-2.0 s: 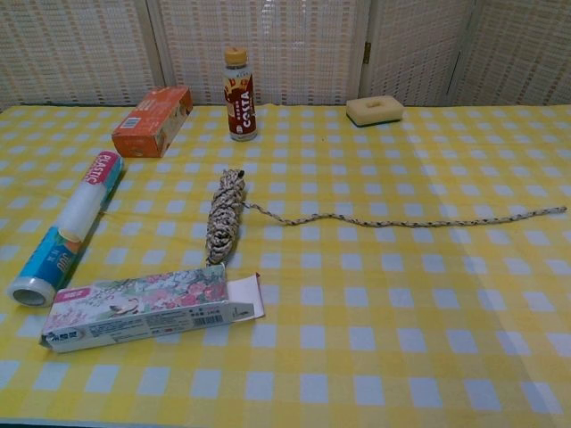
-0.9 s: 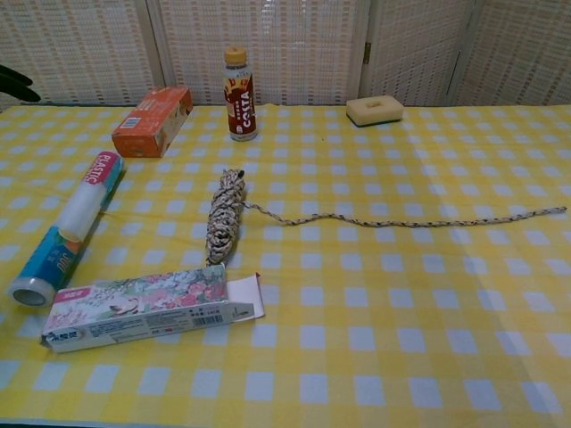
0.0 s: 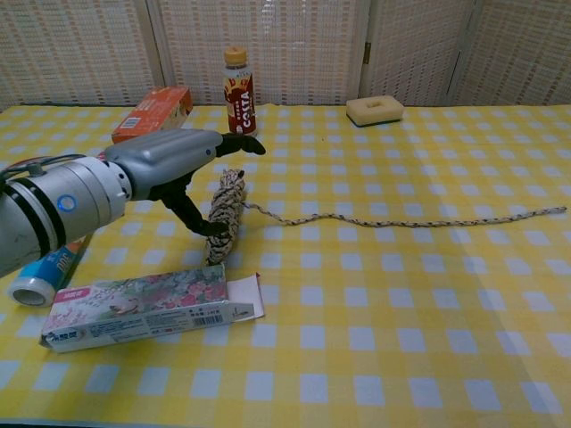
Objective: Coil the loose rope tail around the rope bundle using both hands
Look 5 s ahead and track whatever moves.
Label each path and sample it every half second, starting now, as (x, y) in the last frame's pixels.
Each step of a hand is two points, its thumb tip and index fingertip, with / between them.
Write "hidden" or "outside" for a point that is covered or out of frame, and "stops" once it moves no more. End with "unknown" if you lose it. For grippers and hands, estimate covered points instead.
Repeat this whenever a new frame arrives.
beige and black rope bundle with tail: (230, 217) (230, 217) (226, 213) (218, 203) (214, 201) (221, 194) (231, 177) (243, 175) (237, 180) (231, 183) (229, 185)
left robot hand: (228, 227)/(265, 152) (246, 247)/(272, 176) (235, 235)/(252, 167) (207, 229)/(220, 181) (202, 225)/(214, 184) (209, 206)/(219, 180) (215, 187)/(230, 161) (224, 186)/(243, 157) (220, 190)/(239, 161) (215, 193)/(233, 165) (213, 196)/(231, 168)
right robot hand: outside outside outside outside outside outside outside outside (505, 220)/(493, 197) (491, 223)/(480, 208) (486, 227)/(477, 218)

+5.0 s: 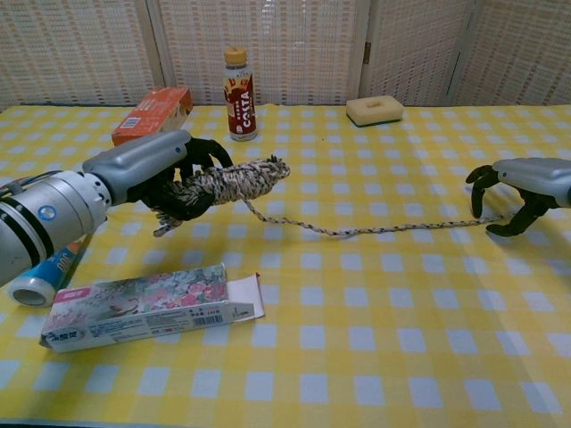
beige and black rope bundle with tail: (229, 185) (225, 187) (232, 181) (263, 177) (303, 203) (318, 218) (291, 185) (269, 159) (258, 119) (252, 83) (279, 79)
left robot hand: (213, 196)/(231, 168) (209, 197)/(226, 169) (215, 191)/(232, 163) (244, 186)/(264, 152) (287, 214)/(310, 180) (310, 229)/(326, 198) (286, 197)/(291, 167) (266, 167)/(260, 141) (254, 125)/(243, 110) (244, 82)/(234, 78) (269, 76)/(263, 69)
right robot hand: (486, 227)/(477, 218) (485, 226)/(482, 220) (485, 220)/(483, 216) (450, 186)/(450, 181) (364, 125)/(364, 119) (305, 68)/(307, 62) (355, 35)/(358, 29) (367, 95)/(367, 88) (396, 150)/(396, 144) (427, 185)/(426, 179) (418, 175)/(419, 170)

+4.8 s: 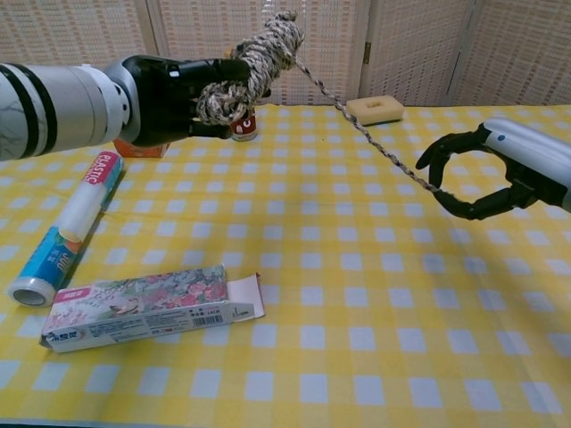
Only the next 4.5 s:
beige and black rope bundle with tail: (259, 71) (310, 90) (320, 133) (320, 184) (309, 198) (299, 196) (285, 152) (261, 94) (246, 80) (240, 82)
left robot hand: (250, 70)/(243, 66) (299, 86)/(293, 73) (305, 136)/(306, 111) (302, 189)/(318, 157) (295, 204)/(310, 176) (293, 201)/(301, 176) (285, 153)/(281, 133) (261, 93)/(252, 75) (238, 83)/(232, 60) (230, 88)/(224, 63)
right robot hand: (434, 192)/(434, 186) (393, 150)/(395, 144) (385, 125)/(383, 111) (350, 98)/(352, 93) (338, 100)/(341, 95) (325, 105)/(328, 100) (330, 114)/(330, 108) (385, 119)/(368, 75) (511, 147)/(493, 65) outside

